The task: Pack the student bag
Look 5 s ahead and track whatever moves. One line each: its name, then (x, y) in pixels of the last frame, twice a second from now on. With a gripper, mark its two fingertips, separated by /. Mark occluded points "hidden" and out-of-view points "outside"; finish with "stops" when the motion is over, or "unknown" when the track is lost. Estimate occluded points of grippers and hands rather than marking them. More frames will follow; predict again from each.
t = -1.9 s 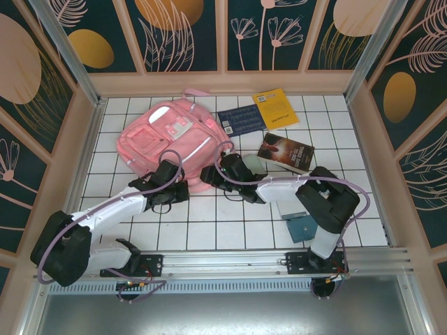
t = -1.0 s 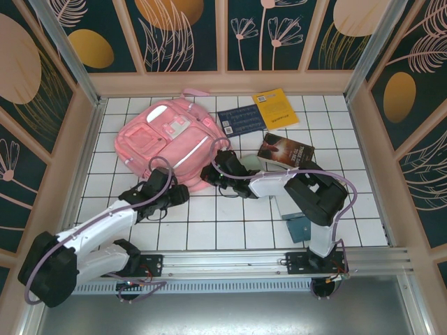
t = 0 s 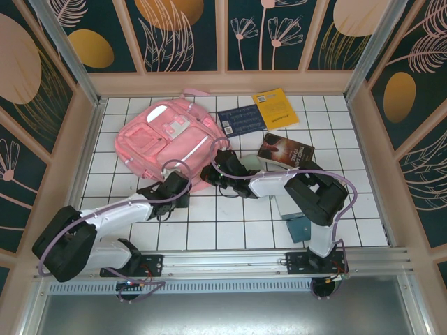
robot's left gripper: (175, 196)/(183, 195) (182, 194)/(185, 194) (179, 193)/(182, 193) (170, 185)/(173, 185) (156, 187)/(159, 187) (177, 188)/(178, 188) (176, 189)/(179, 188) (175, 192)/(181, 191) (173, 196)/(181, 196) (173, 194)/(177, 194) (174, 193)/(175, 193)
robot's right gripper: (202, 173)/(202, 173) (202, 173)/(202, 173) (203, 173)/(203, 173) (209, 167)/(209, 167) (219, 162)/(219, 162) (202, 168)/(208, 170) (210, 172)/(218, 176) stops

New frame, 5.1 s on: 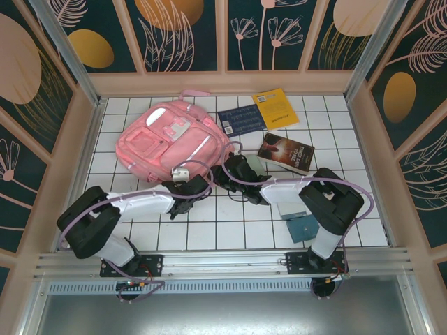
mint green pencil case: (256, 175) (256, 175) (256, 175) (256, 175) (256, 175) (256, 175) (256, 175) (256, 175) (257, 177) (258, 184) (255, 188)
robot's left gripper: (175, 193)/(175, 193) (179, 194)/(179, 194) (178, 193)/(179, 193) (162, 187)/(162, 186) (146, 184)/(159, 180) (166, 169)/(178, 166) (204, 154)/(216, 153) (236, 140)/(246, 140) (253, 145)/(262, 146) (252, 158)/(262, 159) (258, 158)/(268, 158)
robot's right gripper: (210, 173)/(216, 176) (206, 172)/(211, 174) (212, 169)/(212, 169) (225, 162)/(225, 162) (216, 163)/(216, 163) (211, 157)/(222, 159) (261, 154)/(274, 160) (305, 155)/(315, 167) (311, 145)/(320, 155) (304, 132)/(314, 141) (299, 144)/(308, 154)

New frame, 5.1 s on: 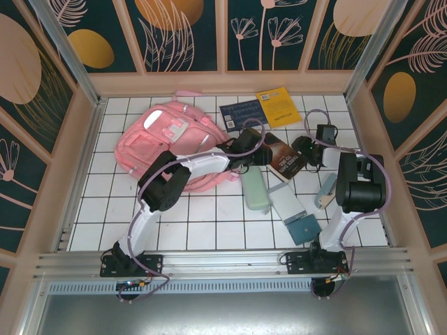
brown paperback book: (281, 156) (276, 153) (271, 151) (266, 149) (260, 149) (259, 151) (258, 150) (256, 149) (254, 147) (252, 145) (250, 145)
robot's left gripper: (258, 157)/(269, 156) (250, 155)/(261, 154) (246, 144)/(253, 143) (248, 142)/(251, 142) (244, 138)/(246, 138) (240, 143)/(247, 143) (244, 146)/(244, 146) (239, 144)/(240, 144) stops
robot's right gripper: (296, 145)/(305, 154) (290, 146)/(300, 155) (281, 149)/(292, 156) (277, 149)/(287, 153) (269, 151)/(277, 156) (268, 153)/(276, 157) (267, 152)/(276, 157) (263, 148)/(270, 153) (262, 149)/(269, 154) (262, 149)/(267, 153) (254, 139)/(258, 142)

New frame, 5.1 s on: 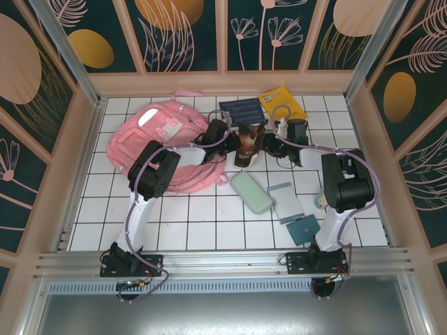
brown paperback book: (249, 145) (254, 147) (258, 131) (262, 132) (264, 132) (260, 134) (248, 137) (242, 139) (243, 140) (239, 141) (233, 144)
robot's left gripper: (240, 143)/(240, 142) (243, 144)/(243, 144) (239, 138)/(250, 136) (208, 158)/(219, 159) (202, 166)/(213, 169) (206, 168)/(207, 169) (198, 150)/(198, 151) (200, 167)/(203, 168) (200, 170)/(207, 172) (203, 171)/(209, 173) (204, 171)/(204, 171)
robot's right gripper: (253, 142)/(258, 145) (256, 154)/(258, 155) (259, 141)/(260, 142) (262, 140)/(264, 141) (263, 143)/(264, 143) (262, 144)/(264, 144) (243, 151)/(244, 151) stops

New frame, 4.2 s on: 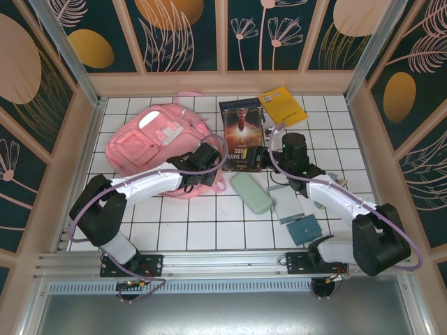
brown paperback book: (243, 140) (237, 143) (230, 145) (226, 147) hidden hidden hidden hidden hidden hidden hidden
robot's left gripper: (200, 170)/(210, 174) (206, 173)/(207, 173) (197, 160)/(197, 160) (178, 142)/(178, 142) (180, 132)/(181, 132) (193, 127)/(193, 127) (198, 124)/(199, 124) (199, 123)/(199, 123) (194, 125)/(194, 125) (190, 130)/(190, 130) (185, 137)/(200, 138)
robot's right gripper: (244, 151)/(245, 152) (244, 151)/(246, 151) (243, 152)/(245, 152) (220, 163)/(221, 164) (209, 176)/(210, 177) (187, 154)/(188, 155) (173, 142)/(174, 143) (163, 140)/(168, 146) (185, 145)/(193, 152) (223, 137)/(233, 143) (260, 128)/(273, 136)

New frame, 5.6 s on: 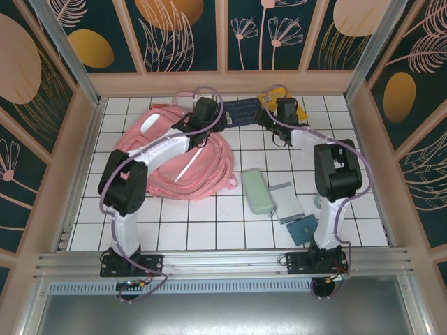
pink backpack: (173, 153) (173, 153) (173, 153) (173, 153) (168, 157) (168, 157) (164, 162) stops
navy blue notebook: (242, 112) (242, 112) (242, 112) (241, 115) (240, 128) (242, 142) (244, 143) (244, 143) (242, 144) (242, 137) (244, 135)
robot's left gripper: (206, 119)/(220, 117) (214, 118)/(227, 113) (219, 119)/(230, 114) (220, 119)/(231, 113) (217, 127)/(227, 123) (222, 130)/(234, 127) (216, 133)/(229, 127) (221, 145)/(233, 137) (224, 148)/(234, 139) (237, 143)/(242, 138) (243, 140)/(244, 139)
robot's right gripper: (259, 116)/(271, 122) (256, 113)/(268, 118) (255, 114)/(267, 119) (254, 115)/(264, 119) (249, 137)/(259, 141) (245, 156)/(256, 159) (257, 133)/(269, 136) (256, 136)/(267, 139) (254, 142)/(260, 143) (253, 142)/(258, 143) (257, 138)/(265, 142)

